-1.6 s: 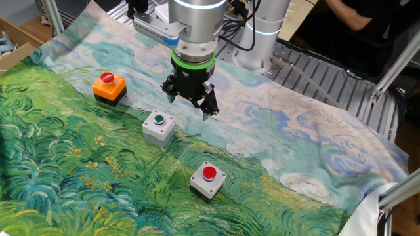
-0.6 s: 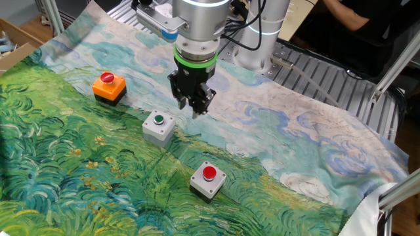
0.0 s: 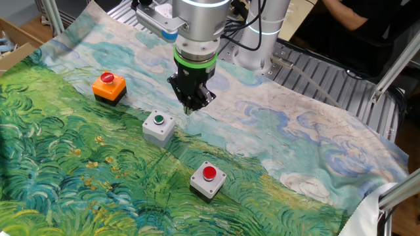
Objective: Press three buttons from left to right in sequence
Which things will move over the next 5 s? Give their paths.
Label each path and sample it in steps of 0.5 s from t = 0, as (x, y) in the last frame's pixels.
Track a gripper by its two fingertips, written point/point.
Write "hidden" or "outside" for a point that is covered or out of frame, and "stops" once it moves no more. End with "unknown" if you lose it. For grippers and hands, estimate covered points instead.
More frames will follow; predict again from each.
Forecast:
gripper: (189, 112)/(189, 111) (189, 112)/(189, 112) (189, 111)/(189, 111) (189, 111)/(189, 111) (189, 111)/(189, 111) (189, 111)/(189, 111) (189, 111)/(189, 111) (185, 103)/(185, 103) (174, 100)/(174, 100) stops

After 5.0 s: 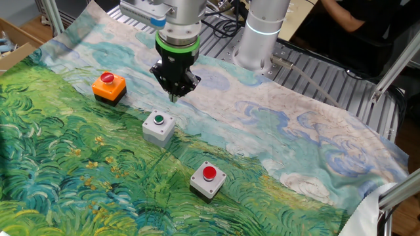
gripper: (174, 99)/(174, 99) (174, 100)/(174, 100) (174, 99)/(174, 99) (174, 99)/(174, 99) (174, 99)/(174, 99) (174, 99)/(174, 99) (174, 99)/(174, 99) (174, 100)/(174, 100) (174, 99)/(174, 99) (174, 96)/(174, 96) (166, 93)/(166, 93)

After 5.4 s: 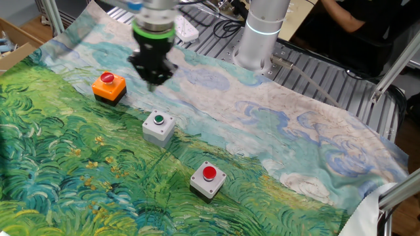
gripper: (148, 90)/(148, 90) (146, 84)/(146, 84) (143, 81)/(143, 81) (141, 80)/(141, 80) (128, 84)/(128, 84) (115, 85)/(115, 85) (106, 86)/(106, 86) stops

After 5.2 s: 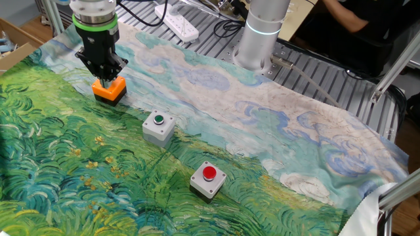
gripper: (107, 87)/(107, 87) (107, 87)/(107, 87) (107, 87)/(107, 87) (107, 87)/(107, 87) (106, 87)/(106, 87) (107, 87)/(107, 87) (106, 81)/(106, 81) (108, 78)/(108, 78) (105, 76)/(105, 76) stops

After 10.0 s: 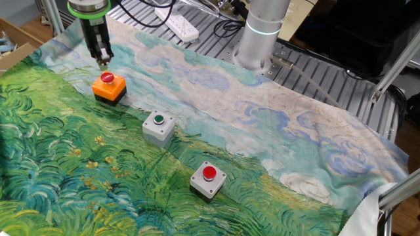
gripper: (105, 68)/(105, 68) (100, 61)/(100, 61) (99, 59)/(99, 59) (102, 61)/(102, 61) (106, 66)/(106, 66) (107, 71)/(107, 71) (108, 76)/(108, 76) (109, 78)/(109, 78) stops

